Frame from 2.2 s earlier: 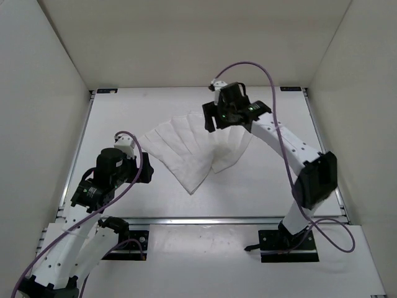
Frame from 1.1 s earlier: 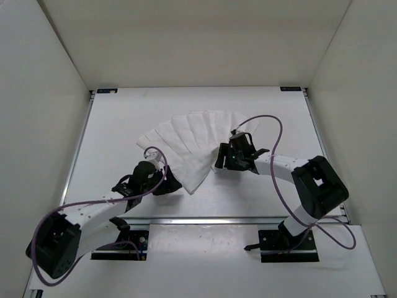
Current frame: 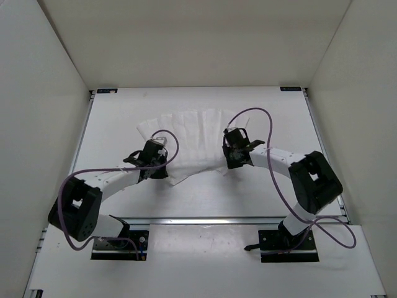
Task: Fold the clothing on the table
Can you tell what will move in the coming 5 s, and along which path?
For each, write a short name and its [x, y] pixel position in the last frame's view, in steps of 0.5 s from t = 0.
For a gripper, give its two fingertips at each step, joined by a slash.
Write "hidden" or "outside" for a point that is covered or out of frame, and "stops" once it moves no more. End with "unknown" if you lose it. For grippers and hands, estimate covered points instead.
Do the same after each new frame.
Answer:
white pleated skirt: [195, 142] [195, 145] [195, 145] [195, 145] [195, 135] [191, 150] [192, 146] [196, 128] [202, 148] [206, 170] [209, 173]
robot's left gripper: [166, 174]/[166, 174] [153, 173]/[166, 173] [151, 184]/[165, 183] [158, 183]/[162, 182] [160, 151]/[160, 151] [141, 109]/[141, 109] [158, 84]/[158, 84] [161, 145]/[161, 145] [170, 187]/[171, 187] [164, 200]/[165, 200] [168, 165]/[169, 165]
robot's right gripper: [229, 166]/[229, 166] [232, 165]/[240, 162] [230, 179]/[238, 178] [227, 179]/[230, 179] [226, 159]/[226, 159] [238, 122]/[238, 122] [227, 86]/[227, 86] [234, 134]/[234, 134] [240, 189]/[240, 189] [245, 200]/[245, 200] [251, 179]/[251, 179]

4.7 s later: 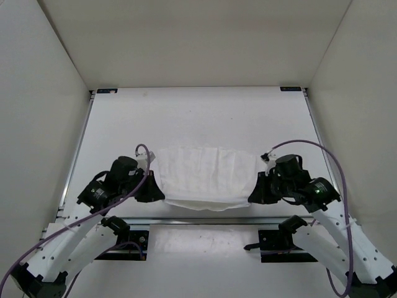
white pleated skirt: [207, 178] [211, 170] [213, 167] [213, 166] [213, 166] [212, 166] stops
robot's left gripper: [164, 197]/[164, 197] [171, 157]/[172, 157] [164, 128]/[172, 124] [171, 155]/[181, 153] [177, 146]/[187, 145] [185, 149]/[185, 149] [179, 152]/[180, 151] [172, 153]/[176, 153] [171, 143]/[180, 141] [159, 170]/[171, 168] [155, 185]/[168, 181]
robot's right gripper: [249, 200]/[249, 200] [249, 168]/[249, 168] [252, 128]/[258, 130] [246, 162]/[255, 162] [244, 165]/[252, 164] [242, 168]/[251, 168] [245, 176]/[245, 176] [248, 179]/[250, 179] [246, 167]/[254, 167] [246, 178]/[257, 183] [243, 179]/[252, 185]

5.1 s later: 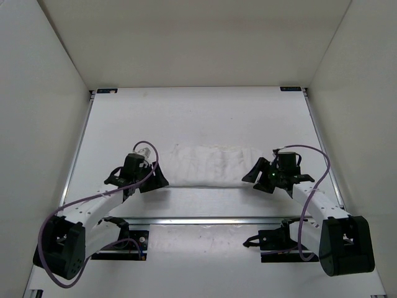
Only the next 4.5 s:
white pleated skirt: [209, 166] [213, 166] [217, 165] [209, 161] [206, 159] [204, 159] [201, 161] [198, 161] [195, 159] [194, 156]
robot's left gripper: [156, 186]/[168, 183] [158, 183]/[167, 180] [170, 181]/[172, 181] [179, 178]/[180, 177] [179, 176]/[180, 176] [178, 175]/[179, 175] [177, 176]/[178, 175] [168, 171]/[175, 168] [159, 172]/[166, 169] [151, 172]/[167, 167]
robot's right gripper: [243, 180]/[252, 185] [243, 179]/[251, 184] [256, 180]/[256, 180] [240, 152]/[240, 152] [206, 156]/[206, 156] [189, 171]/[189, 171] [178, 175]/[179, 174] [179, 160]/[185, 157] [192, 171]/[192, 171] [192, 162]/[192, 162]

